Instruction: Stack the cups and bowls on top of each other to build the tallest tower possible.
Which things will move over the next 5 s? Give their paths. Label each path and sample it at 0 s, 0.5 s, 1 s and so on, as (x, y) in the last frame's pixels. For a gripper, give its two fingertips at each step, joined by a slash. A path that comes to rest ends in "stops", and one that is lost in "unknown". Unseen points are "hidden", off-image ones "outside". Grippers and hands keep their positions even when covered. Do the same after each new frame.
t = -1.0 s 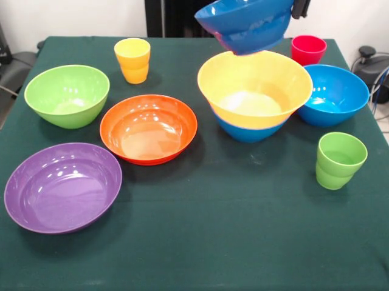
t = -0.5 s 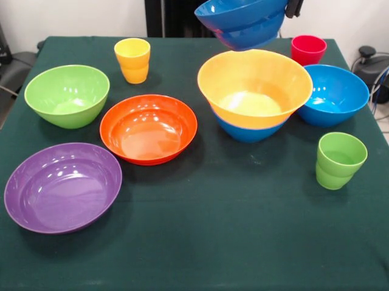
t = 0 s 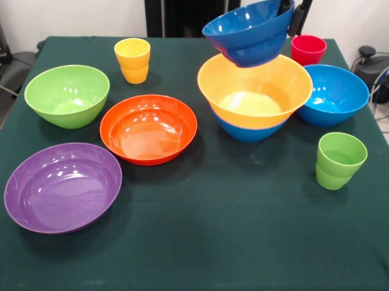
dark blue ridged bowl: (250, 33) (248, 43) (243, 54) (238, 64) (235, 65) (240, 60) (250, 52) (249, 49) (246, 54) (244, 60) (243, 61)
red gripper with black fingers: (279, 16)/(292, 36) (276, 26)/(290, 46) (271, 39)/(284, 58) (264, 50)/(277, 68) (260, 53)/(272, 70) (265, 51)/(276, 65) (274, 44)/(286, 56) (271, 41)/(283, 53) (269, 46)/(280, 59) (266, 51)/(277, 64) (265, 52)/(275, 65)

